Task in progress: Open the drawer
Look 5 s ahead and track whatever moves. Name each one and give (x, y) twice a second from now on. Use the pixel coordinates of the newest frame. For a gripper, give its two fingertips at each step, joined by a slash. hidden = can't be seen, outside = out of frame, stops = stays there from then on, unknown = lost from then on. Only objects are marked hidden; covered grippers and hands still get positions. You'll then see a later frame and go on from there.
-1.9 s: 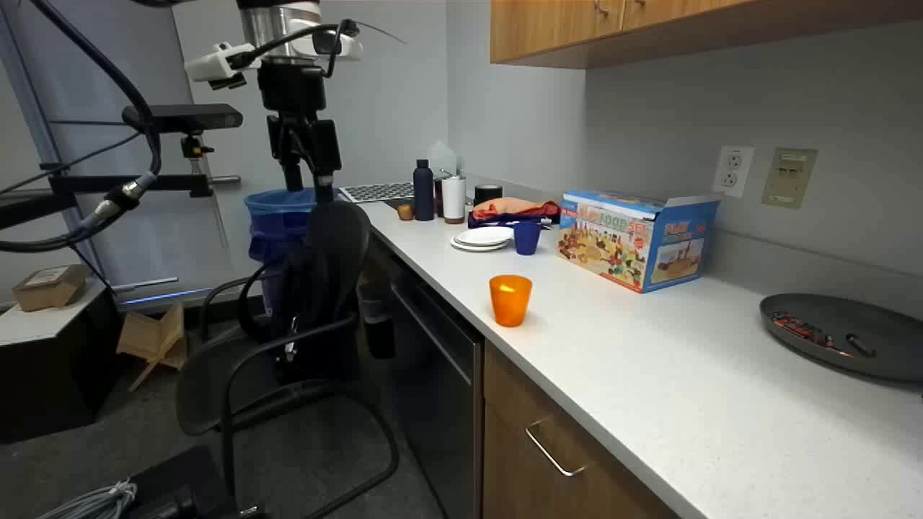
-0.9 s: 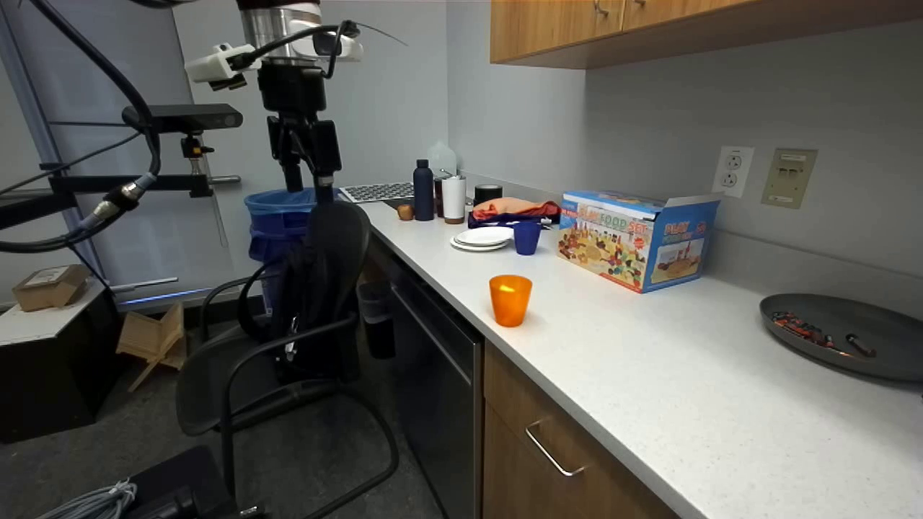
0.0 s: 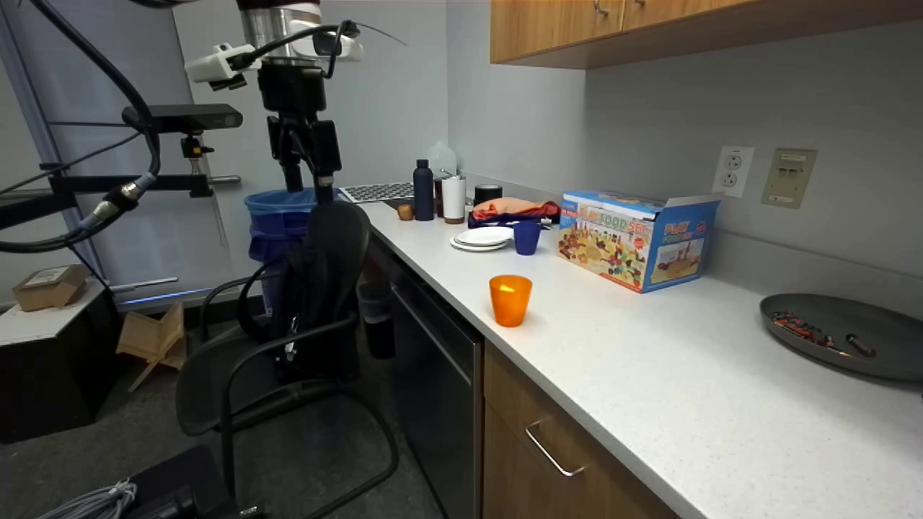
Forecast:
gripper: (327, 201)/(300, 191) (327, 201)/(300, 191) (327, 201)/(300, 191) (335, 209)/(311, 197) (379, 255)/(367, 235) (404, 319)/(408, 288) (404, 330)/(413, 297) (405, 391)/(424, 349) (443, 446)/(466, 393) (474, 447)/(497, 395) (475, 451)/(498, 399)

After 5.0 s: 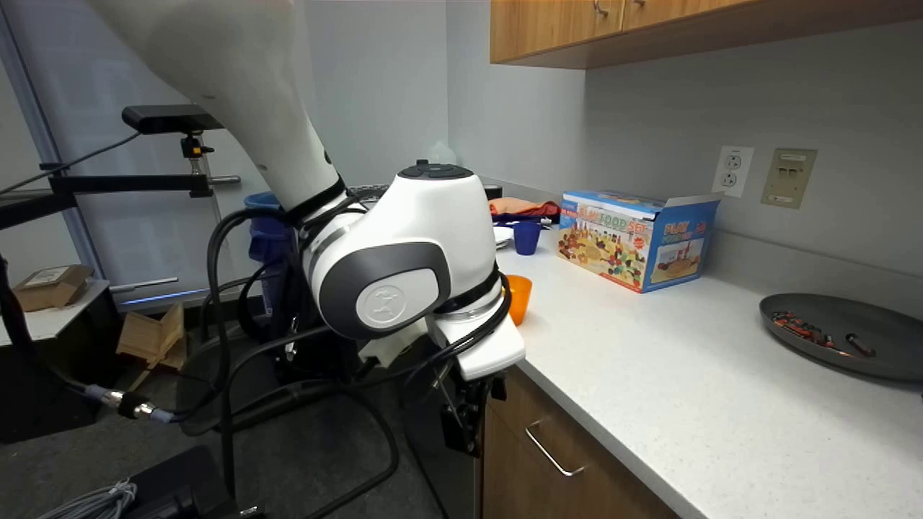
wooden drawer with metal handle: (560, 448) (560, 448) (560, 448) (560, 448) (560, 448) (559, 448) (555, 450) (543, 452) (532, 453) (524, 453) (522, 453)
gripper: (475, 451)/(498, 399) (478, 483)/(506, 428) (489, 487)/(516, 433) (516, 496)/(542, 442) (529, 512)/(557, 460) (524, 511)/(554, 461) (501, 512)/(536, 463) outside/(508, 476) outside/(477, 489) outside/(470, 493) outside/(462, 482)

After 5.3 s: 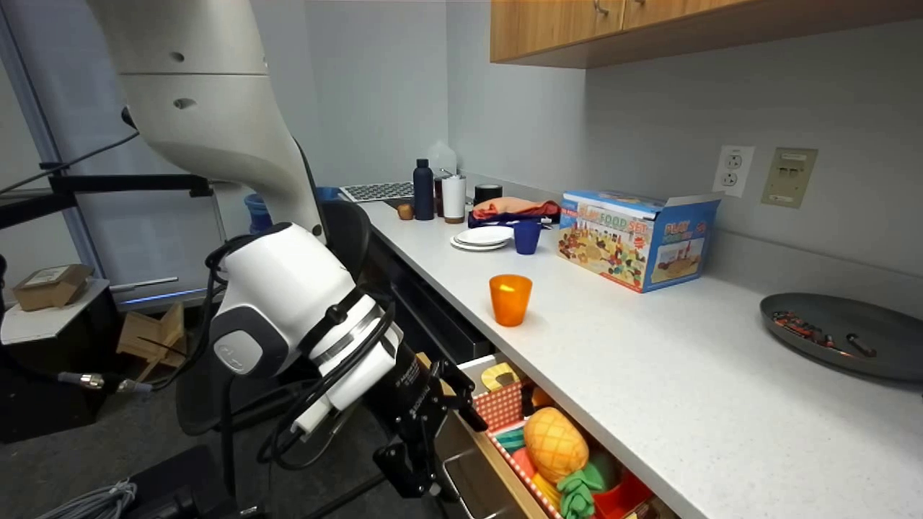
gripper: (453, 495)/(480, 431) (470, 429)/(485, 370) (474, 451)/(474, 392) (507, 506)/(491, 444) (529, 502)/(505, 446) (543, 505)/(512, 456) (548, 506)/(516, 458) (579, 470)/(537, 433) (563, 413)/(520, 386) (534, 419)/(496, 387) (520, 434)/(484, 398)

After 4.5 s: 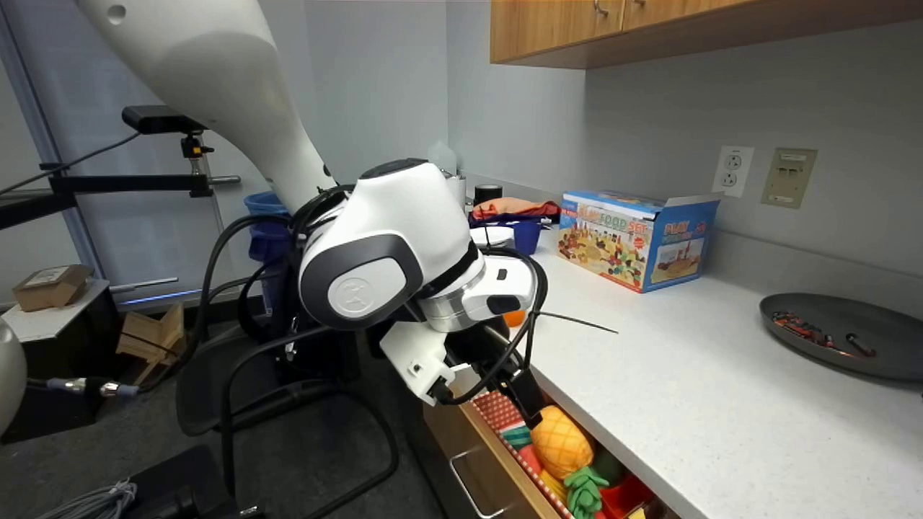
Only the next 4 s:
wooden drawer with metal handle: (522, 453) (522, 453) (514, 454) (506, 455) (496, 456) (486, 457) (479, 457) stops
gripper: (533, 420)/(495, 388) (519, 435)/(484, 399) (526, 462)/(491, 419) (508, 490)/(477, 438) (455, 518)/(429, 459) outside/(423, 478) (505, 461)/(458, 424) (514, 368)/(467, 347) (513, 365)/(467, 344)

